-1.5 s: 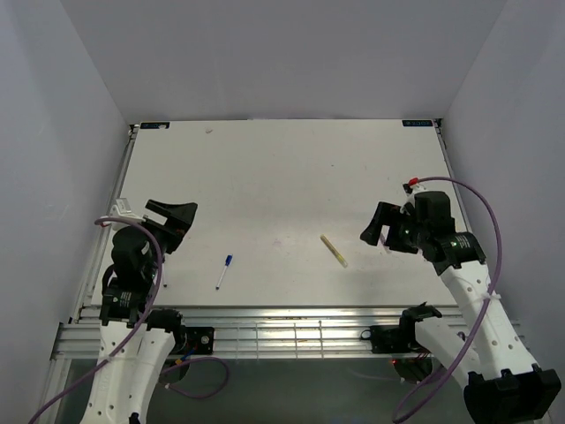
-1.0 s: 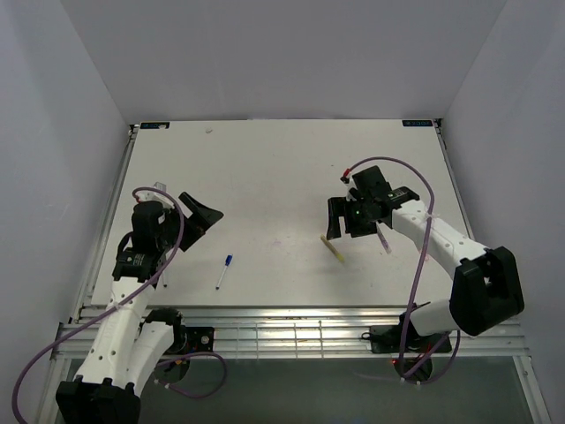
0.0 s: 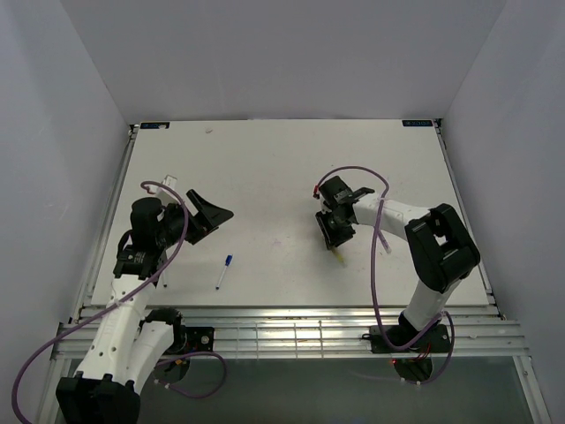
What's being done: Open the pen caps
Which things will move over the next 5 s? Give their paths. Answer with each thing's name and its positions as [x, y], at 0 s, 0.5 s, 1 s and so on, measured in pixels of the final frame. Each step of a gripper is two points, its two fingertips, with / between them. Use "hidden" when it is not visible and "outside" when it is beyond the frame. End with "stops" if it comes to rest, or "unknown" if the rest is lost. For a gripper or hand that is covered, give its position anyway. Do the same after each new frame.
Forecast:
yellow highlighter: [332, 248] [317, 234] [302, 220] [302, 219] [300, 221] [300, 221] [298, 224] [299, 223] [299, 210] [300, 216] [301, 223]
translucent yellow cap: [343, 261] [323, 250] [303, 239] [305, 239] [301, 241] [300, 242] [298, 245] [297, 245] [300, 229] hidden hidden
robot's left gripper: [217, 224]/[231, 212] [250, 225]/[260, 221] [296, 236]/[303, 237] [303, 237]/[306, 237] [302, 237]/[307, 238] [305, 238]/[306, 238] [303, 240]/[305, 240] [301, 245]/[302, 246] [303, 229]/[305, 229] [293, 233]/[296, 234] [298, 239]/[300, 240]
robot's right gripper: [329, 247]/[335, 245] [317, 233]/[317, 233] [301, 213]/[301, 213] [301, 214]/[301, 214] [299, 215]/[299, 215] [298, 216]/[300, 216] [297, 219]/[297, 219] [299, 220]/[299, 219] [306, 189]/[306, 189] [306, 208]/[317, 205] [302, 211]/[309, 209]

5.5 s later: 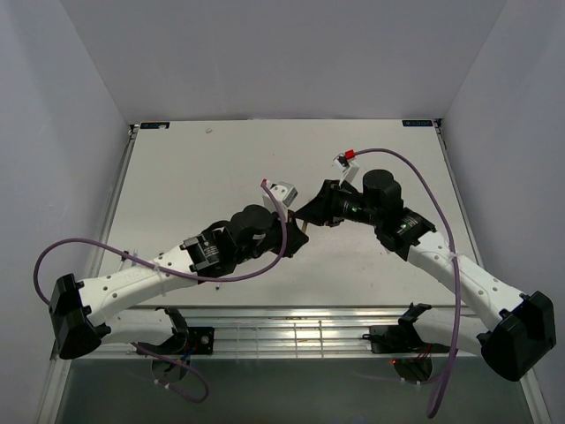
yellow highlighter: [305, 223] [306, 223] [306, 222] [305, 206] [303, 158] [304, 150] [301, 164] [299, 176] [302, 186] [303, 190] [304, 192]
robot's left gripper: [305, 236]/[307, 237] [300, 233]/[313, 238] [306, 237]/[311, 239] [307, 235]/[309, 236] [290, 274]/[292, 275] [284, 216]/[286, 216] [289, 227]/[290, 227] [294, 221]/[296, 221] [291, 228]/[293, 228] stops
robot's right gripper: [295, 213]/[300, 212] [296, 211]/[297, 211] [295, 211]/[296, 211] [294, 205]/[296, 205] [303, 119]/[304, 120] [296, 150]/[298, 151] [289, 176]/[291, 177] [297, 178]/[299, 178] [302, 184]/[303, 184] [301, 188]/[305, 187] [294, 187]/[307, 186]

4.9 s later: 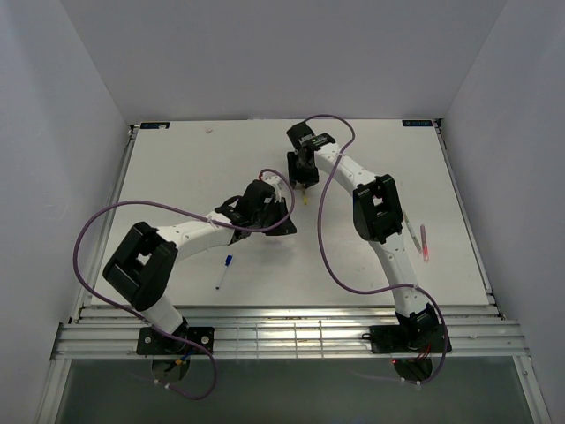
purple highlighter: hidden [380, 234] [380, 234] [380, 234] [380, 234] [380, 234] [380, 234] [380, 234] [379, 234] [355, 224] [330, 214]
translucent purple cap: hidden [387, 248] [387, 248] [387, 248] [387, 248] [387, 248] [387, 248] [387, 248] [386, 248] [358, 240] [330, 232]
robot's left gripper: [293, 230]/[295, 230] [305, 222]/[307, 222] [308, 218]/[310, 217] [308, 215]/[310, 215] [306, 215]/[310, 214] [305, 215]/[312, 214] [294, 219]/[315, 216] [290, 219]/[317, 219] [286, 220]/[312, 222] [285, 233]/[308, 235] [300, 234]/[314, 237]
robot's right gripper: [295, 187]/[307, 187] [304, 158]/[321, 160] [346, 166]/[363, 170] [343, 183]/[360, 187] [347, 186]/[364, 191] [348, 188]/[365, 192] [352, 199]/[370, 202] [363, 220]/[382, 221] [369, 233]/[384, 233] [372, 235]/[373, 235] [327, 207]/[328, 207]

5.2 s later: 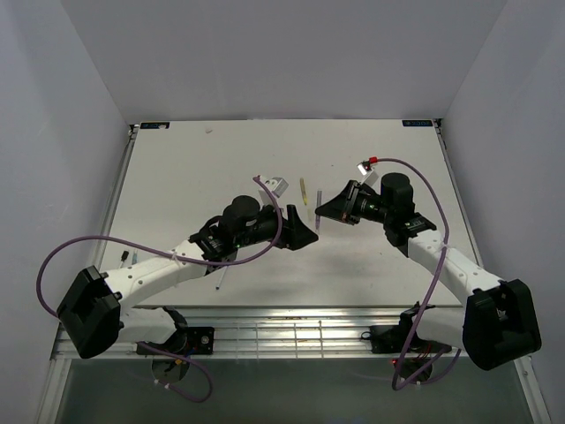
purple highlighter: [319, 209] [313, 211] [310, 212] [309, 211] [303, 201] [300, 157] [306, 147] [303, 174] [296, 186] [297, 189] [297, 192]
translucent purple cap: [317, 228] [313, 229] [308, 230] [306, 230] [301, 225] hidden hidden hidden hidden hidden hidden
robot's left gripper: [303, 232]/[318, 236] [309, 233]/[323, 236] [314, 233]/[318, 234] [313, 234]/[315, 234] [309, 229]/[311, 229] [293, 249]/[296, 249] [274, 234]/[277, 234] [271, 232]/[274, 232] stops
robot's right gripper: [317, 209]/[318, 210] [309, 212]/[310, 212] [308, 213]/[308, 213] [302, 213]/[305, 214] [299, 206]/[300, 207] [298, 108]/[299, 109] [308, 156]/[309, 156] [301, 175]/[303, 175] [296, 192]/[297, 192] stops

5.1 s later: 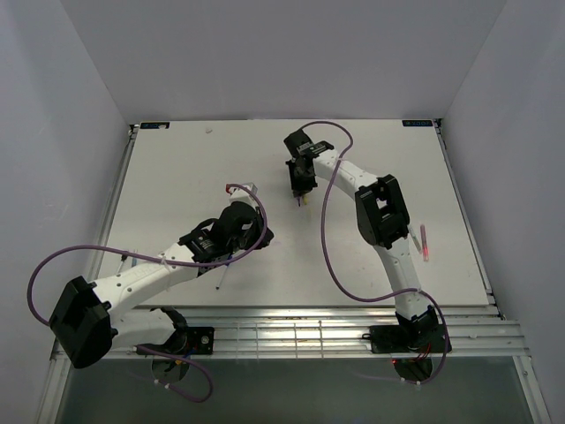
robot's left gripper: [268, 233]/[271, 233] [269, 233]/[272, 232] [270, 233]/[273, 232] [287, 227]/[290, 226] [299, 221]/[302, 220] [301, 216]/[304, 215] [301, 215]/[303, 214] [299, 215]/[304, 214] [299, 215]/[305, 213] [295, 216]/[302, 214] [277, 222]/[300, 217]
robot's right gripper: [297, 195]/[299, 195] [296, 196]/[300, 196] [294, 196]/[300, 195] [300, 156]/[313, 156] [370, 164]/[384, 167] [375, 169]/[389, 172] stops

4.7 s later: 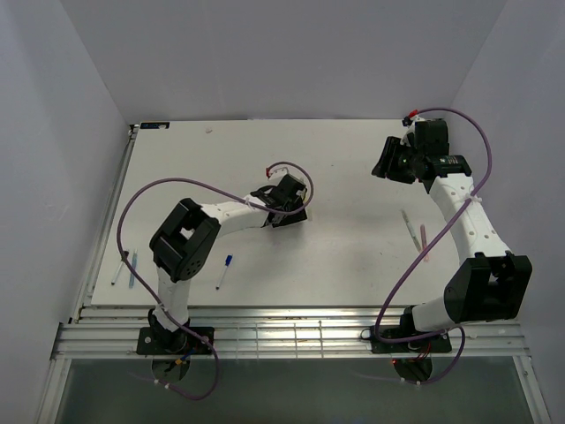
white marker with blue cap: [224, 272] [224, 272] [224, 272] [224, 272] [225, 272] [231, 270] [250, 261] [274, 249] [270, 246] [271, 242] [279, 247]
robot's left gripper: [285, 220]/[302, 216] [266, 216]/[288, 212] [224, 250]/[238, 248] [222, 256]/[231, 254] [216, 271]/[233, 265] [226, 274]/[229, 272] [250, 261]/[251, 260] [276, 250]/[277, 250] [269, 247]/[270, 247] [277, 243]/[278, 243] [280, 248]/[281, 248]
robot's right gripper: [374, 172]/[388, 175] [372, 173]/[385, 176] [352, 184]/[365, 185] [344, 196]/[357, 197] [342, 199]/[355, 199] [340, 201]/[353, 201] [311, 212]/[322, 212] [281, 234]/[290, 233] [280, 246]/[289, 245] [284, 252]/[294, 249] [281, 241]/[291, 238]

